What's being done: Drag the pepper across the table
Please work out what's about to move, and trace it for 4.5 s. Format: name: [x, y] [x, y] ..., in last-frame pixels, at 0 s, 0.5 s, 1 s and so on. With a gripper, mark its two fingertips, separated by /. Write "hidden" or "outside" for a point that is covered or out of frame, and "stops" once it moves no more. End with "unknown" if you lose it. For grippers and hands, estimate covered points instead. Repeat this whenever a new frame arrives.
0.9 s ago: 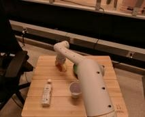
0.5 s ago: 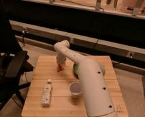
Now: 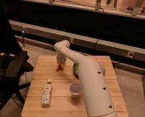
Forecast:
small red pepper: [60, 68] [62, 68] [62, 67] [64, 67] [67, 66] [68, 66] [70, 65] [71, 65] [73, 65] [74, 64]
green pan: [83, 69] [83, 69] [83, 69] [83, 69] [83, 69] [84, 69] [87, 69] [87, 69] [88, 70] [89, 70]
robot's right gripper: [61, 68]/[61, 67] [64, 67]/[63, 66] [65, 67]/[65, 66] [66, 66]/[66, 66] [70, 66]/[69, 65] [70, 66]/[70, 65] [72, 65]/[72, 65] [73, 65]/[73, 64] [75, 65]/[74, 64] [76, 64]/[75, 64]

